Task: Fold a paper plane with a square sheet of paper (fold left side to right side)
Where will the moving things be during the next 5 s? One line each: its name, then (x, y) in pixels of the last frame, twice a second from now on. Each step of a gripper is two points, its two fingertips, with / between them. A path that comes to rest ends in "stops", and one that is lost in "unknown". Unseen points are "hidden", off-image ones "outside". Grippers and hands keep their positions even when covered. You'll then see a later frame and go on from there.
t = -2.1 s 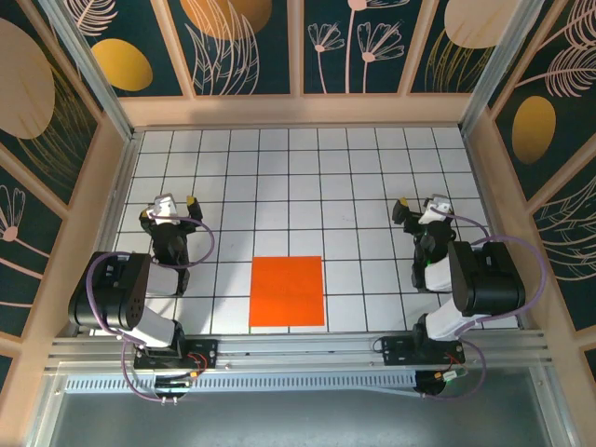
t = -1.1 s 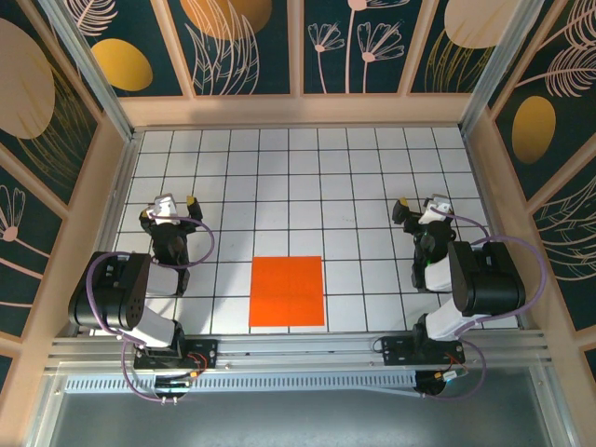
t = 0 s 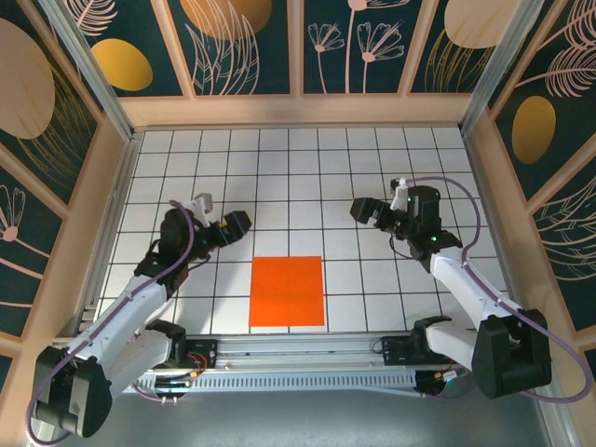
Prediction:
orange square paper sheet: (287, 291) (287, 291) (288, 289) (297, 276) (313, 256) (312, 252) (312, 251) (312, 251) (312, 250) (315, 248) (314, 242)
robot's left gripper: (228, 225)/(248, 216) (275, 268)/(287, 265) (284, 290)/(294, 289) (294, 275)/(303, 274) (310, 252)/(320, 253) (304, 239)/(316, 239) (290, 256)/(298, 255) (292, 262)/(299, 261) stops
robot's right gripper: (353, 205)/(376, 212) (350, 219)/(373, 227) (350, 222)/(375, 230) (351, 222)/(377, 231) (354, 224)/(381, 232) (355, 220)/(383, 227) (331, 219)/(359, 222) (319, 221)/(345, 221) (316, 225)/(343, 224) (315, 236)/(336, 234) (321, 242)/(328, 241)

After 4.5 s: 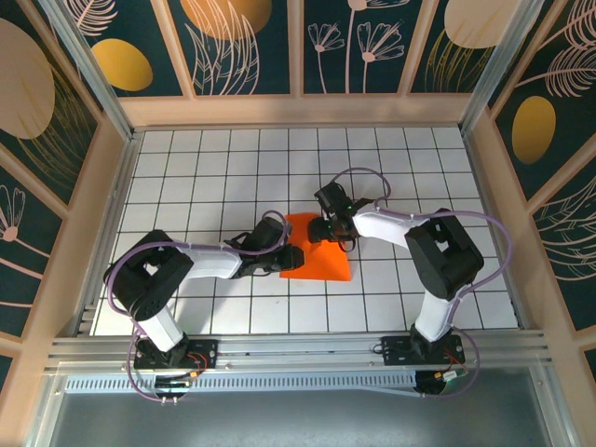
orange square paper sheet: (315, 248) (314, 242) (316, 231) (327, 203) (304, 210) (293, 211) (292, 222) (288, 244) (288, 254) (292, 254) (297, 255)
robot's left gripper: (296, 261)/(302, 260) (295, 260)/(303, 258) (258, 238)/(274, 232) (253, 220)/(262, 224) (263, 204)/(268, 217) (268, 211)/(268, 212) (269, 214)/(269, 214) (268, 249)/(268, 249) (266, 252)/(266, 252) (266, 252)/(270, 249) (279, 248)/(288, 245)
robot's right gripper: (315, 236)/(336, 234) (321, 242)/(328, 241) (324, 223)/(327, 223) (328, 202)/(330, 202) (312, 212)/(312, 211) (304, 208)/(305, 207) (325, 193)/(333, 193) (334, 222)/(337, 223) (318, 244)/(318, 244) (314, 248)/(314, 248) (313, 247)/(313, 247)

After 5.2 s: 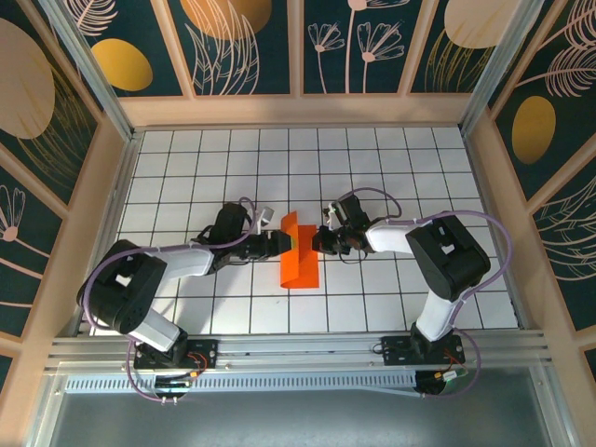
robot's right gripper: (313, 247)/(313, 247) (311, 242)/(312, 242) (313, 233)/(323, 237) (302, 239)/(311, 242) (301, 243)/(301, 243) (307, 246)/(307, 247) (308, 248)/(308, 248) (308, 250)/(309, 250) (316, 241)/(326, 243) (329, 233)/(339, 235) (330, 235)/(340, 237)

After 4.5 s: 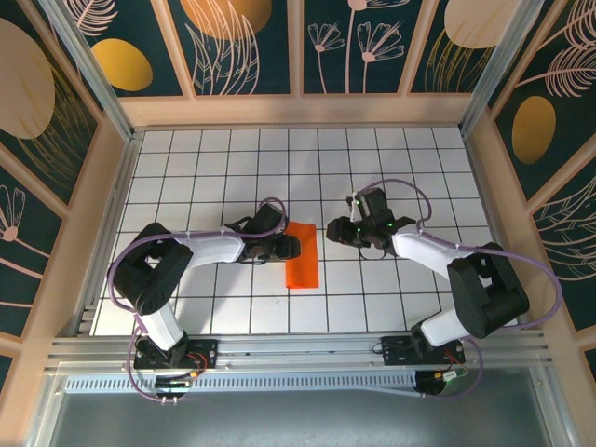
robot's left gripper: (284, 254)/(297, 252) (284, 254)/(297, 253) (284, 254)/(297, 253) (284, 254)/(297, 253) (284, 254)/(298, 253) (283, 254)/(297, 253) (276, 245)/(296, 245) (295, 248)/(295, 248) (296, 254)/(296, 254) (287, 258)/(287, 258) (283, 258)/(283, 258)
robot's right gripper: (329, 233)/(339, 235) (330, 235)/(340, 237) (328, 239)/(338, 241) (322, 242)/(328, 244) (311, 254)/(311, 254) stops

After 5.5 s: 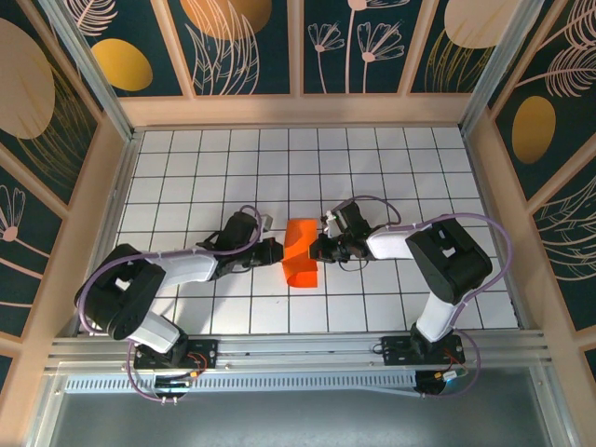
robot's left gripper: (283, 253)/(283, 253) (298, 259)/(298, 259) (298, 259)/(298, 259) (299, 259)/(299, 259) (300, 259)/(300, 259) (295, 270)/(295, 270) (290, 283)/(290, 283) (284, 277)/(284, 277) (291, 255)/(291, 255) (293, 263)/(293, 263) (293, 263)/(293, 263)
robot's right gripper: (310, 257)/(310, 257) (310, 256)/(310, 256) (309, 256)/(309, 256) (303, 244)/(303, 244) (298, 243)/(298, 243) (298, 243)/(298, 243) (298, 243)/(298, 243) (298, 243)/(298, 243) (297, 243)/(298, 243) (297, 242)/(297, 242) (303, 235)/(303, 235)

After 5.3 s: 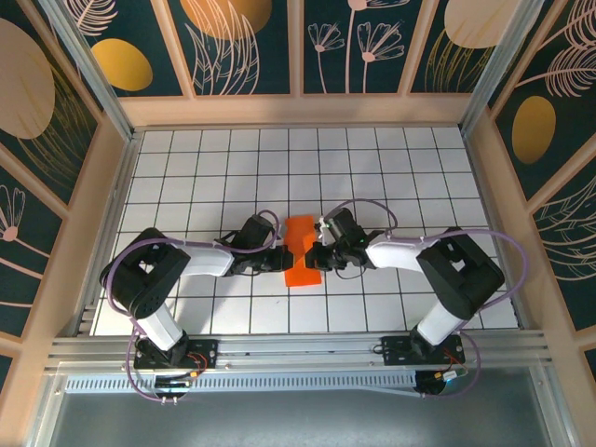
robot's left gripper: (293, 263)/(293, 263) (296, 256)/(296, 256) (294, 255)/(294, 255) (291, 251)/(291, 251) (281, 240)/(281, 240) (274, 238)/(274, 238) (288, 241)/(288, 241) (286, 238)/(286, 238) (283, 230)/(283, 230) (278, 214)/(278, 214) (271, 219)/(271, 219)

